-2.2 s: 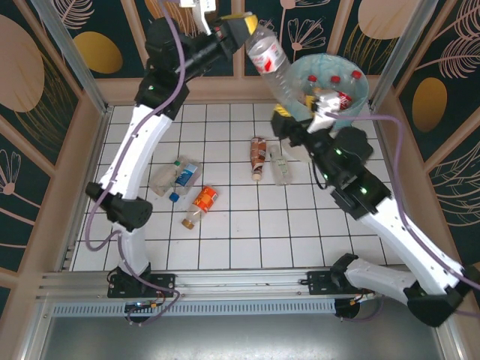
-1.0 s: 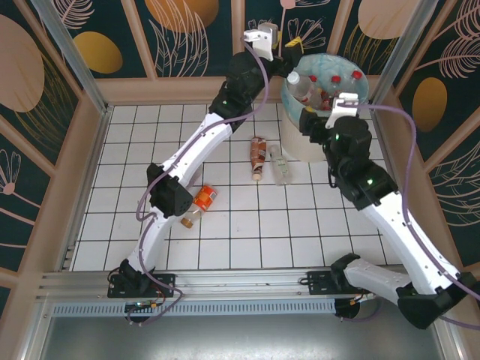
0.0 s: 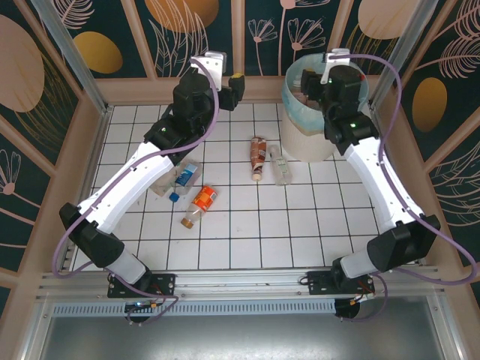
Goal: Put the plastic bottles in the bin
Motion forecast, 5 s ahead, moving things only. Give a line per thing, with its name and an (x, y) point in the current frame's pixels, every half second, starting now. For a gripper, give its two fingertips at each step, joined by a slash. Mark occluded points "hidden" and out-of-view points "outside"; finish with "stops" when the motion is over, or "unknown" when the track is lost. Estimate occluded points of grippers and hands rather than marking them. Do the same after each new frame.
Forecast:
robot's left gripper: (214, 70)/(237, 74) (214, 69)/(237, 72) (217, 68)/(240, 72) (218, 68)/(241, 72) (219, 75)/(242, 79) (216, 82)/(239, 86) (212, 83)/(235, 87) (201, 103)/(223, 106) (174, 133)/(194, 131) (148, 148)/(164, 139) (148, 160)/(164, 151)
robot's right gripper: (310, 72)/(333, 73) (326, 54)/(348, 58) (346, 79)/(366, 88) (356, 93)/(367, 99) (343, 91)/(350, 95) (333, 87)/(341, 89) (331, 83)/(348, 87) (336, 91)/(347, 94) (275, 77)/(296, 74) (201, 188)/(210, 170) (191, 225)/(185, 204)

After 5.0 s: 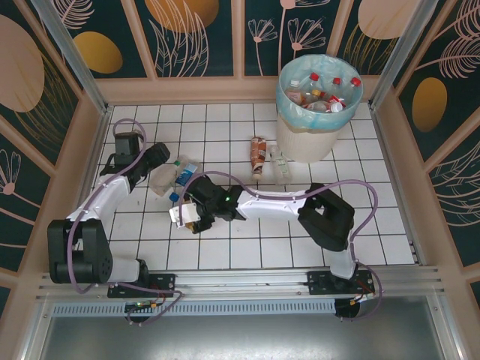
bottle with orange label: (201, 205) (201, 205) hidden hidden hidden hidden hidden (309, 88) stops
robot's left gripper: (148, 160)/(164, 150) (149, 156)/(164, 148) (148, 155)/(164, 146) (144, 141)/(159, 133) (205, 103)/(222, 106) (225, 109)/(242, 116) (224, 110)/(242, 116) (216, 106)/(236, 111) (185, 115)/(203, 114) (168, 141)/(184, 135) (168, 140)/(184, 134)
robot's right gripper: (191, 224)/(185, 203) (191, 229)/(183, 211) (186, 223)/(182, 212) (179, 194)/(179, 182) (267, 38)/(282, 30) (292, 52)/(305, 49) (313, 63)/(328, 65) (311, 55)/(325, 57) (234, 102)/(249, 94) (236, 155)/(248, 146) (248, 173)/(263, 170)

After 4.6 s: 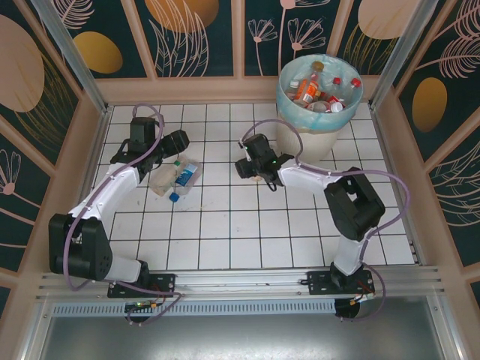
brown coffee bottle: (258, 157) (257, 157) (252, 148) (259, 111) (316, 55) (346, 63) (328, 73) (327, 83) hidden hidden hidden
robot's left gripper: (168, 144)/(184, 138) (168, 140)/(184, 133) (168, 140)/(184, 133) (173, 119)/(189, 114) (219, 107)/(236, 110) (225, 110)/(242, 114) (223, 111)/(241, 115) (224, 112)/(241, 117) (214, 114)/(233, 118) (180, 125)/(197, 122) (189, 138)/(205, 134)
robot's right gripper: (242, 165)/(256, 159) (248, 173)/(264, 171) (251, 172)/(258, 172) (242, 131)/(250, 130) (318, 79)/(327, 81) (332, 86)/(341, 88) (330, 79)/(342, 84) (321, 59)/(335, 63) (291, 65)/(304, 67) (238, 117)/(252, 115) (260, 148)/(277, 146)

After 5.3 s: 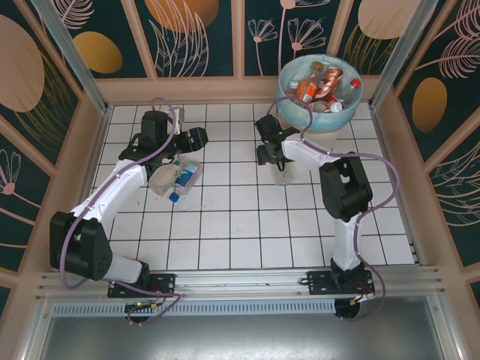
small clear bottle with pale label: (280, 165) (280, 165) (276, 169) (271, 172) (261, 152) (287, 77) (306, 57) (300, 79) (296, 86) stops
robot's left gripper: (189, 138)/(205, 134) (191, 139)/(206, 136) (192, 141)/(207, 137) (195, 142)/(210, 138) (197, 130)/(212, 127) (237, 91)/(252, 96) (253, 92)/(268, 99) (250, 94)/(267, 101) (248, 95)/(265, 102) (245, 104)/(262, 110) (204, 96)/(226, 98)
robot's right gripper: (265, 159)/(282, 157) (265, 159)/(283, 157) (257, 164)/(274, 162) (262, 170)/(280, 167) (260, 166)/(273, 164) (277, 59)/(295, 59) (302, 59)/(318, 60) (297, 71)/(317, 73) (303, 56)/(312, 58) (301, 79)/(304, 80) (265, 57)/(286, 55)

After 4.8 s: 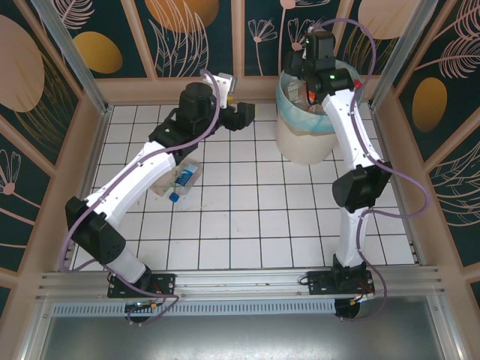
bottle with blue label and cap: (186, 179) (186, 179) (186, 179) (186, 179) (186, 179) (187, 175) (194, 148) (220, 125) (241, 106) hidden (171, 98)
robot's left gripper: (232, 99)/(252, 105) (144, 128)/(162, 120) (136, 171)/(150, 159) (135, 172)/(149, 160) (135, 172)/(149, 160) (135, 171)/(150, 160) (120, 144)/(135, 135) (202, 102)/(223, 105) (230, 101)/(251, 110) (175, 96)/(196, 93) (148, 105)/(165, 97)
robot's right gripper: (291, 60)/(309, 63) (206, 126)/(218, 113) (181, 205)/(179, 189) (180, 210)/(175, 193) (175, 201)/(171, 189) (176, 196)/(174, 189) (175, 165)/(176, 158) (248, 73)/(255, 68) (301, 62)/(310, 60) (249, 98)/(259, 95) (221, 128)/(229, 124)

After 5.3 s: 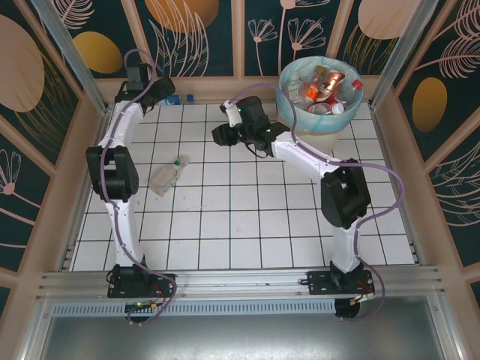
clear bottle with red label: (325, 109) (325, 109) (325, 109) (325, 109) (325, 109) (325, 109) (325, 109) (325, 109) (325, 109) (327, 108) (340, 106)
bottle with orange label: (313, 89) (313, 89) (313, 89) (313, 89) (313, 89) (313, 89) (313, 89) (313, 89) (314, 89) (315, 89) (327, 86)
brown coffee bottle: (329, 87) (329, 87) (329, 87) (329, 87) (329, 87) (329, 87) (329, 87) (329, 87) (329, 87) (330, 86) (343, 84)
small clear bottle with pale label: (295, 89) (295, 89) (295, 89) (295, 89) (295, 89) (295, 89) (295, 89) (295, 89) (296, 89) (296, 88) (309, 86)
bottle with blue label and cap: (171, 98) (171, 98) (171, 98) (189, 99) (214, 103) (240, 103) hidden hidden (239, 104) stops
white bin with blue liner: (318, 110) (318, 110) (318, 110) (318, 110) (318, 110) (318, 110) (317, 110) (317, 110) (317, 109) (319, 108) (331, 106)
robot's left gripper: (151, 94)/(167, 86) (144, 96)/(163, 86) (144, 97)/(158, 85) (161, 102)/(172, 93) (207, 106)/(216, 106) (192, 98)/(204, 96) (181, 107)/(195, 103) (180, 107)/(194, 103) (179, 111)/(194, 106) (174, 109)/(190, 104) (175, 110)/(190, 104)
robot's right gripper: (214, 134)/(222, 131) (207, 138)/(215, 135) (206, 137)/(214, 134) (207, 142)/(214, 139) (213, 138)/(221, 136) (233, 108)/(245, 108) (239, 110)/(255, 111) (245, 110)/(262, 111) (239, 115)/(255, 116) (220, 123)/(238, 122) (239, 85)/(258, 90)

